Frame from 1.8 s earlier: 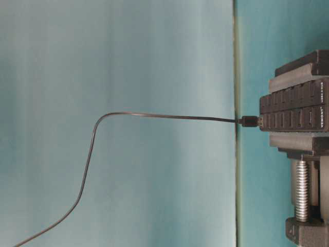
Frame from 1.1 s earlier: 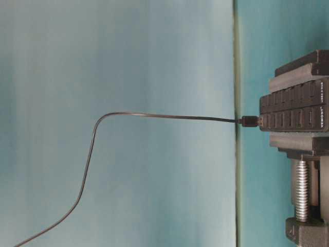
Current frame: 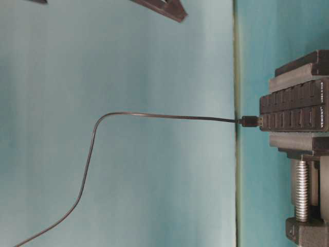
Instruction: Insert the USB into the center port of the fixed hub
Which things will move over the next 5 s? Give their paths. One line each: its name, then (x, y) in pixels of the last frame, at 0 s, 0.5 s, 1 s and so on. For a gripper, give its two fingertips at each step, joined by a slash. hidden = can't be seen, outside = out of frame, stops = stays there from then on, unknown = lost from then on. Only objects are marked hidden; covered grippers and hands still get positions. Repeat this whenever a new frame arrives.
black USB plug with cable: (250, 121) (250, 121) (250, 121) (250, 121) (250, 121) (250, 121) (250, 121) (250, 121) (250, 122) (244, 122) (235, 123)
robot's right gripper: (187, 22)/(187, 22) (200, 71)/(200, 71) (215, 97)/(215, 97) (224, 108)/(223, 108) (236, 116)/(215, 113) (246, 126)/(225, 123) (251, 131)/(229, 127) (245, 129)/(236, 127) (244, 129)/(241, 129) (243, 130)/(240, 129) (231, 130)/(229, 129)

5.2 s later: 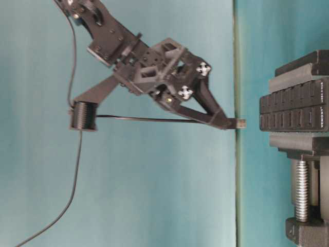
black USB plug with cable: (231, 123) (219, 121) (221, 124) (226, 124) (241, 121) (255, 118) (264, 119) (264, 120) (265, 120) (268, 121) (269, 121)
robot's right gripper: (223, 130)/(220, 129) (211, 127)/(209, 126) (213, 130)/(211, 129) (215, 132)/(213, 131) (237, 126)/(234, 125) (248, 125)/(245, 125) (257, 127)/(254, 127) (257, 128)/(254, 128) (259, 126)/(256, 127) (264, 127)/(260, 127) (264, 130)/(261, 130)

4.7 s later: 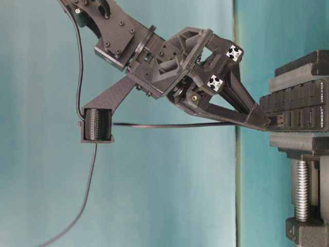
robot's right gripper: (264, 130)/(261, 130) (267, 130)/(263, 130) (272, 124)/(268, 124) (277, 122)/(274, 122) (280, 121)/(277, 121) (281, 121)/(277, 121) (282, 124)/(272, 124) (282, 126)/(258, 125) (264, 121)/(241, 122) (250, 122)/(229, 122) (232, 114)/(213, 116)

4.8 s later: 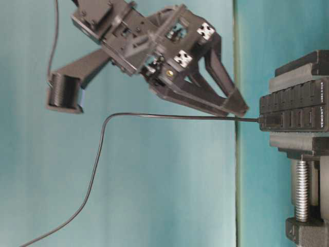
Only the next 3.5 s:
robot's right gripper: (245, 115)/(224, 117) (226, 106)/(210, 107) (220, 103)/(204, 106) (216, 95)/(201, 99) (215, 93)/(200, 98) (218, 91)/(202, 96) (221, 88)/(205, 93) (223, 86)/(207, 91)

